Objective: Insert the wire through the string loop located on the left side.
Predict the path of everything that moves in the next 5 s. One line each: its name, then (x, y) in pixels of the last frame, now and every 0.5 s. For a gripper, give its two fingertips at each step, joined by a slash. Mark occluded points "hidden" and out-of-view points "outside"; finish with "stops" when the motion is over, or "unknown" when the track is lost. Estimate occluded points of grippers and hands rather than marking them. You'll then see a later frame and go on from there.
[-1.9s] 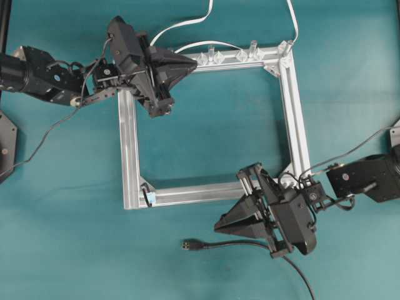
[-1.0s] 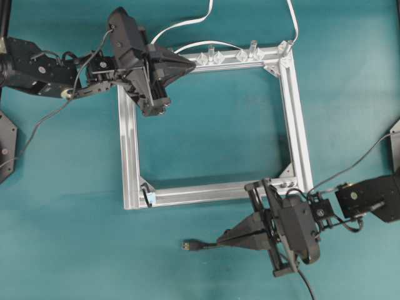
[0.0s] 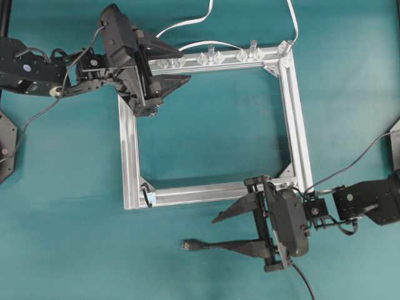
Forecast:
black USB cable: (251, 246) (251, 246) (251, 246) (251, 246) (251, 248) (254, 248) (258, 248) (262, 248) (264, 244) (267, 234) (275, 219)
robot's left gripper: (181, 50)/(192, 82) (177, 51)/(188, 83) (177, 53)/(188, 86) (178, 55)/(188, 88) (178, 57)/(188, 90) (179, 62)/(188, 94) (179, 65)/(188, 98) (179, 64)/(188, 97) (179, 64)/(188, 97) (179, 64)/(188, 97) (178, 68)/(187, 101)
robot's right gripper: (223, 252)/(216, 221) (219, 258)/(213, 228) (217, 264)/(211, 235) (219, 263)/(213, 235) (221, 257)/(219, 245) (221, 255)/(220, 249) (223, 253)/(222, 247) (223, 256)/(222, 250) (223, 252)/(221, 246) (219, 242)/(218, 236) (220, 215)/(219, 209)

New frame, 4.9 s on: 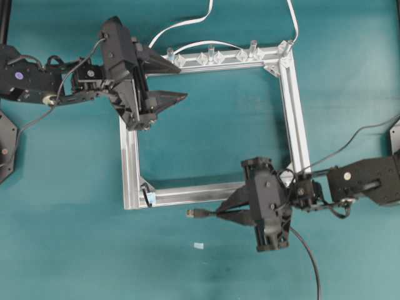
black USB cable: (274, 221) (280, 209) (280, 209) (281, 208) (281, 206) (277, 207) (262, 204) (251, 202) (241, 200) (233, 200) (226, 201)
robot's left gripper: (178, 65)/(187, 98) (178, 72)/(186, 105) (178, 73)/(186, 107) (179, 74)/(187, 107) (179, 74)/(187, 107) (179, 74)/(187, 107) (172, 75)/(180, 108) (158, 75)/(165, 109) (141, 80)/(147, 114) (120, 84)/(126, 118) (104, 87)/(110, 121)
robot's right gripper: (220, 221)/(219, 215) (220, 203)/(219, 196) (219, 200)/(219, 193) (219, 200)/(219, 193) (219, 198)/(218, 191) (213, 199)/(213, 193) (197, 199)/(197, 192) (181, 197)/(181, 191) (171, 195)/(171, 188) (161, 197)/(161, 191) (155, 198)/(155, 192)

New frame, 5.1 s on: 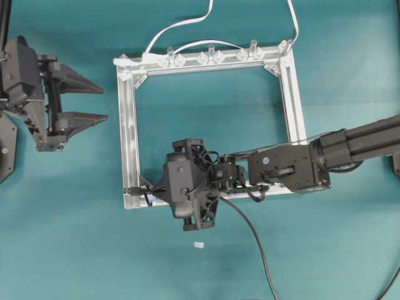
robot's left gripper: (101, 87)/(107, 122) (90, 90)/(95, 124) (87, 96)/(91, 131) (87, 124)/(85, 160) (83, 130)/(80, 166) (96, 143)/(90, 178) (120, 157)/(115, 194) (129, 166)/(124, 206) (137, 170)/(133, 209) (142, 172)/(138, 210) (143, 178)/(140, 206)

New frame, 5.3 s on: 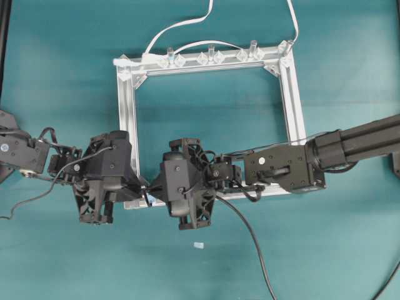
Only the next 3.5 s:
black USB cable: (223, 200) (222, 199) (222, 201) (214, 202) (201, 205) (195, 207) (192, 209) (191, 210)
robot's left gripper: (140, 186)/(139, 198) (141, 186)/(140, 198) (140, 186)/(139, 198) (131, 184)/(130, 197) (108, 189)/(106, 201) (88, 193)/(87, 206) (85, 193)/(83, 206) (84, 180)/(79, 217)
robot's right gripper: (149, 198)/(149, 192) (156, 202)/(156, 196) (163, 230)/(156, 188) stops

